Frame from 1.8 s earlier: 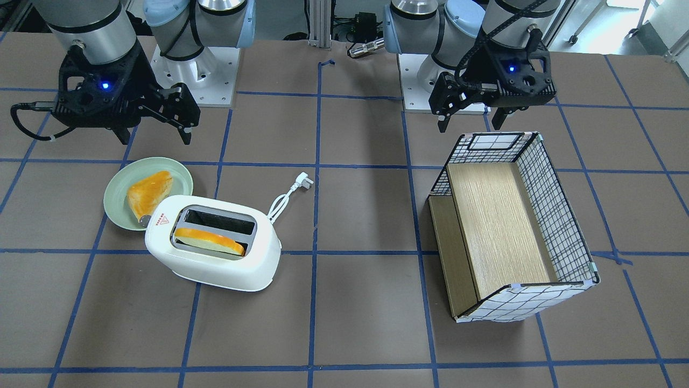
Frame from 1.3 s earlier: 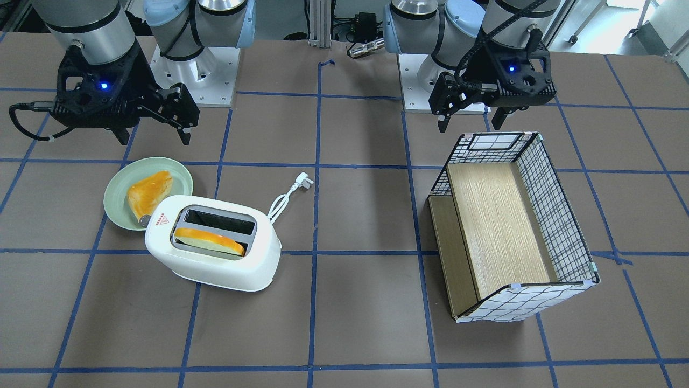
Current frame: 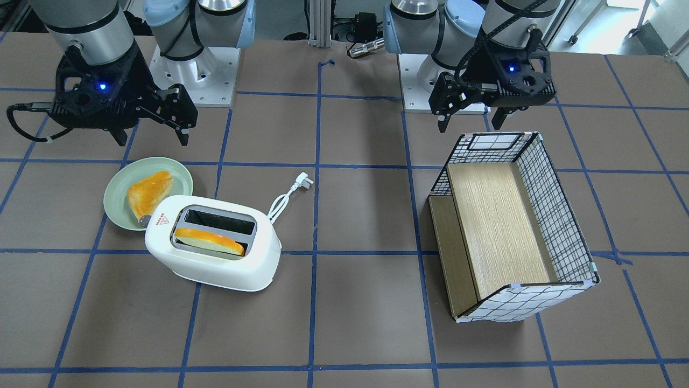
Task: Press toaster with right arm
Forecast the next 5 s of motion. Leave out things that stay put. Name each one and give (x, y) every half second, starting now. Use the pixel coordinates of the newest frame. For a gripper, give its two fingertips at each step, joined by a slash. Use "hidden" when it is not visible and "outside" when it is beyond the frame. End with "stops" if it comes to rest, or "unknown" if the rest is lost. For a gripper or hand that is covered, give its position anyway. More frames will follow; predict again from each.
robot's right gripper: (182, 143)/(125, 144) (150, 152)/(92, 159) (117, 174)/(68, 181) (100, 193)/(82, 193) (103, 204)/(103, 204) (107, 220)/(107, 220) (129, 222)/(129, 222) (142, 223)/(142, 223) (149, 225)/(149, 225) (147, 226)/(147, 226) (133, 226)/(133, 226)

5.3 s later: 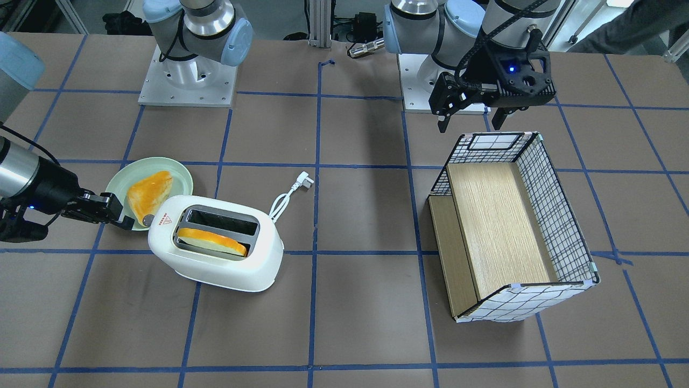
robot's right gripper: (132, 224)/(131, 224) (138, 215)/(138, 215) (147, 215)/(147, 215) (155, 215)/(155, 215) (160, 218)/(160, 218) (162, 222)/(162, 222) (162, 224)/(162, 224) (141, 221)/(141, 221) (106, 207)/(106, 207) (83, 176)/(71, 175) (103, 155)/(53, 151)

